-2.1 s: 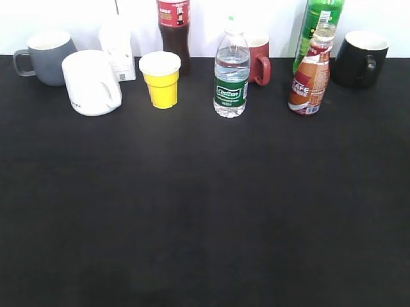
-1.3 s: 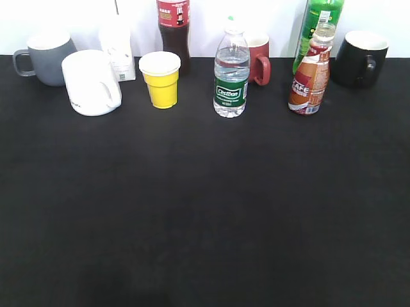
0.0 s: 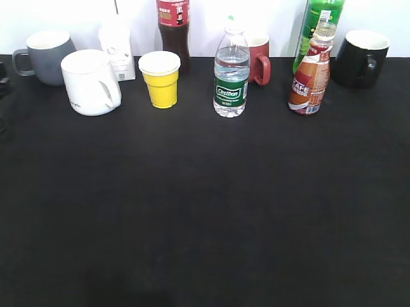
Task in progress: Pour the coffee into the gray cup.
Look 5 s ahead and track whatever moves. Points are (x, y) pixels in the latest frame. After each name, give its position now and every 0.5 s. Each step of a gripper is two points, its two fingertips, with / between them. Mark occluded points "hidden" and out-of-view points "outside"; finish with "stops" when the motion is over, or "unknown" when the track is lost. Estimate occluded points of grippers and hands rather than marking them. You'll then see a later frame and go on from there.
gray mug: (49, 58) (49, 58) (49, 58) (44, 37) (63, 57) (83, 79) (96, 95) stops
brown coffee bottle: (312, 73) (312, 73) (312, 73) (312, 73) (312, 73) (312, 73) (312, 73) (312, 73) (312, 73) (316, 66) (328, 45)
robot's left gripper: outside/(2, 70) (5, 68)/(26, 67) (20, 58)/(30, 58) (16, 37)/(19, 37) outside (58, 67)/(61, 69) (66, 69)/(69, 70) stops
robot's right gripper: outside outside outside outside outside outside (405, 65)/outside (311, 86)/(350, 83) (295, 90)/(332, 88) (289, 80)/(319, 80) (290, 79)/(317, 78)

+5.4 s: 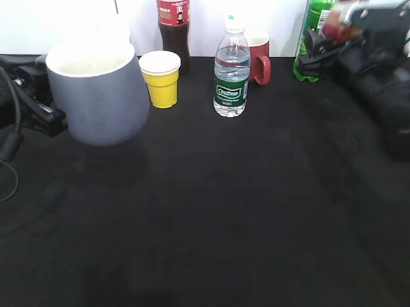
gray mug: (96, 91) (112, 120) (119, 153) (124, 153) stops
brown coffee bottle: (336, 31) (219, 37) (195, 74) (197, 58) (195, 53) (195, 54) (195, 54) (195, 55) (194, 54) stops
robot's left gripper: (65, 65)/(69, 67) (89, 82)/(91, 84) (101, 111)/(103, 113) (110, 106)/(112, 109) (110, 105)/(112, 108) (111, 102)/(114, 105) stops
robot's right gripper: (311, 36)/(345, 32) (190, 74)/(221, 48) (193, 93)/(206, 49) (201, 69)/(212, 23) (202, 56)/(210, 8) (203, 53)/(209, 5) (203, 52)/(209, 5) (204, 52)/(208, 5) (204, 50)/(208, 3) (204, 50)/(208, 2) (202, 56)/(210, 8)

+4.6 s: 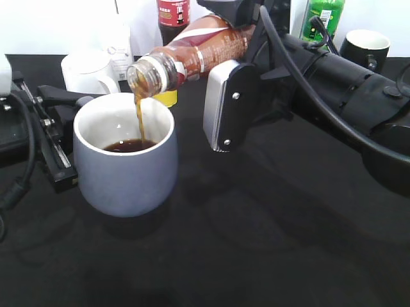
gray mug: (124, 153) (124, 152) (122, 142) (42, 85) (5, 39) (32, 45) (61, 58) stops
brown coffee bottle: (194, 54) (196, 51) (225, 35) (225, 38) (225, 39) (226, 44) (226, 45) (226, 45) (227, 45) (250, 28) (322, 15)
robot's left gripper: (112, 103)/(114, 106) (113, 101)/(115, 104) (105, 99)/(107, 102) outside outside (4, 40)/(7, 41) (36, 53)/(39, 54) (30, 51)/(44, 54) (27, 56)/(41, 59) (12, 69)/(28, 71) outside/(7, 46)
robot's right gripper: (204, 50)/(208, 2) (202, 56)/(210, 8) (188, 44)/(223, 24) (189, 58)/(223, 40) (189, 59)/(223, 42) (190, 66)/(223, 48) (190, 67)/(223, 50) (190, 67)/(224, 50) (190, 70)/(223, 52) (190, 68)/(223, 51) (324, 6)/(364, 1)

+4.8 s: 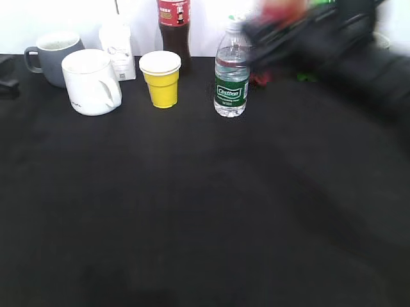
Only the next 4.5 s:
brown coffee bottle: (284, 10) (402, 26) (330, 49) (303, 61) (302, 66) stops
robot's left gripper: outside/(11, 64) outside outside outside outside outside outside outside outside outside
robot's right gripper: (244, 29)/(281, 20) (391, 19)/outside (298, 61)/(326, 56) (277, 84)/(307, 80) (302, 88)/(335, 84) (348, 164)/(388, 162) outside outside outside outside

